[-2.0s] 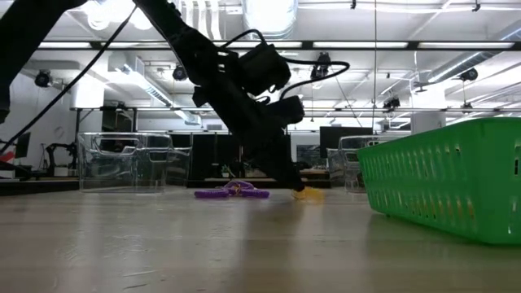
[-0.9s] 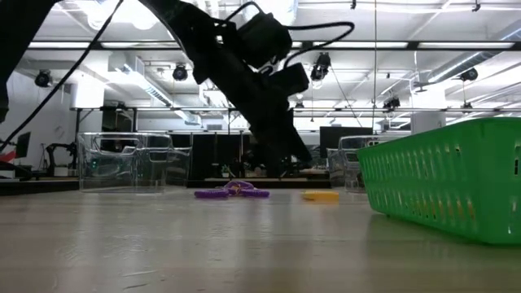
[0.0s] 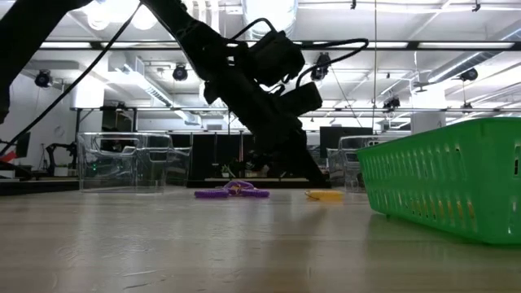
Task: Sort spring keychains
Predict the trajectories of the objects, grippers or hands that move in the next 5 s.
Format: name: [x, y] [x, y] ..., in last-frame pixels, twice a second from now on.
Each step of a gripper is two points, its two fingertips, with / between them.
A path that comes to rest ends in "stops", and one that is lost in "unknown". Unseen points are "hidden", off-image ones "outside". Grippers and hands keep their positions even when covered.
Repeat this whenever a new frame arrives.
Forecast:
yellow spring keychain: [325, 195] [326, 195] [305, 191] hidden hidden hidden hidden hidden hidden hidden [491, 217]
robot's left gripper: [322, 179]/[323, 180] [319, 195]/[320, 196] [296, 196]/[296, 196] [292, 37]/[292, 37] outside outside outside outside [263, 6]/outside [260, 10]/outside [252, 29]/[256, 5]
robot's right gripper: outside outside outside outside outside outside outside outside [488, 71]/[487, 73] outside/[512, 118] outside/[424, 28]

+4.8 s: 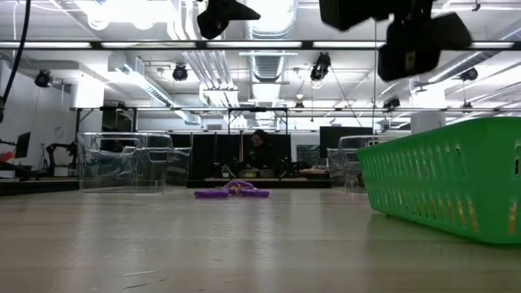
purple spring keychain: [212, 194] [212, 194] [212, 194] [214, 193] [217, 173] [203, 126] [163, 114] [136, 157] [131, 186] stops
robot's left gripper: [257, 15]/outside [234, 80]/[238, 62] [215, 136]/[219, 127] [207, 190]/[209, 190] [207, 193]/[207, 193] [212, 106]/[212, 106] [159, 115]/[160, 115] [136, 155]/[136, 155] [138, 157]/[144, 157] [193, 117]/[202, 112] [224, 120]/[231, 112]
robot's right gripper: outside/[468, 43] outside/[373, 18] outside/[338, 12] outside/[334, 9] outside/[333, 12] outside/[333, 13] outside/[331, 15] stops

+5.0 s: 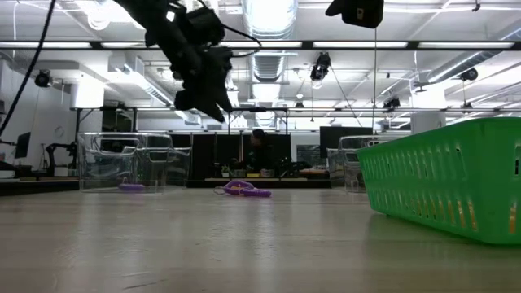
purple spring keychain: [238, 187] [238, 187] [241, 186] [245, 186] [247, 186] [247, 186] [246, 182] [236, 149] [200, 104] [155, 133] [142, 162]
robot's left gripper: [224, 120]/[231, 112] [223, 173]/[230, 169] [225, 190]/[231, 188] [236, 156]/[236, 156] [237, 169]/[240, 166] [227, 182]/[234, 179] [225, 202]/[230, 201] [241, 131]/[241, 131] [192, 90]/[192, 90] [150, 127]/[150, 127] [129, 162]/[129, 162]

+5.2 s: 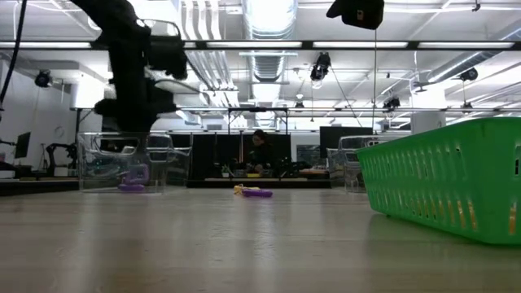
purple spring keychain: [138, 173] [145, 181] [152, 188] stops
purple spring keychain: [257, 193] [257, 193] [257, 193] [257, 193] [257, 193] [255, 193] [235, 164] [202, 103] [168, 120] [155, 170] [161, 181]
robot's left gripper: [142, 151]/[144, 151] [201, 83]/[207, 79] [239, 47]/[241, 41] [245, 115]/[247, 112] [259, 168]/[259, 166] [260, 198]/[261, 199] [261, 133]/[261, 133] [213, 66]/[213, 66] [167, 122]/[167, 122] [153, 157]/[155, 157] [183, 117]/[190, 115]
robot's right gripper: outside/[329, 14] outside/[329, 15] outside/[329, 14] outside/[328, 14] outside/[329, 14] outside/[332, 9] outside/[333, 9] outside/[332, 9] outside/[328, 5] outside/[327, 5] outside/[324, 3]

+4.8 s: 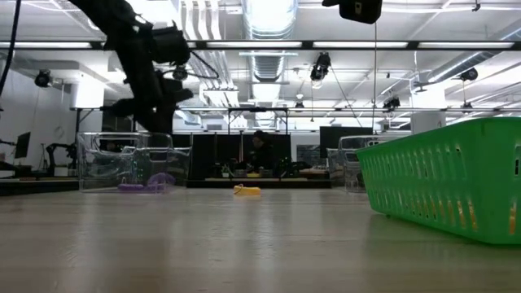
yellow spring keychain: [247, 190] [247, 190] [247, 190] [247, 190] [251, 182] [257, 189] [257, 189] [257, 189] [256, 165] [257, 102] [255, 27]
robot's left gripper: [165, 141]/[171, 141] [215, 84]/[220, 79] [242, 108]/[244, 102] [249, 166]/[251, 165] [246, 194]/[249, 194] [251, 166]/[251, 166] [260, 170]/[261, 169] [256, 190]/[261, 189] [255, 195]/[255, 195] [263, 111]/[263, 111] [253, 10]/[253, 10]
robot's right gripper: outside/[324, 3] outside/[323, 4] outside/[320, 3] outside/[321, 2] outside/[321, 1] outside/[321, 1] outside/[321, 0] outside/[321, 0] outside/[321, 0] outside outside

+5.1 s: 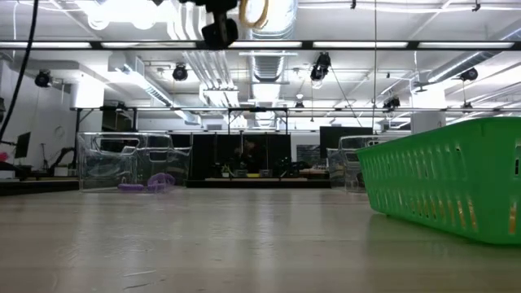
yellow spring keychain: [254, 11] hidden hidden [333, 1] [403, 32] [462, 90] [471, 174] [472, 213] stops
robot's left gripper: outside outside outside [272, 4]/outside [268, 26]/[273, 12] [268, 27]/[273, 13] [268, 26]/[272, 13] [257, 36]/[258, 35] outside [177, 24]/[177, 24] [152, 17]/[152, 17]
robot's right gripper: outside outside outside outside [404, 9]/[404, 11] [468, 91]/[467, 93] [475, 109]/[468, 132] [379, 63]/[379, 66] [313, 19]/[313, 19] [359, 5]/[359, 5] outside

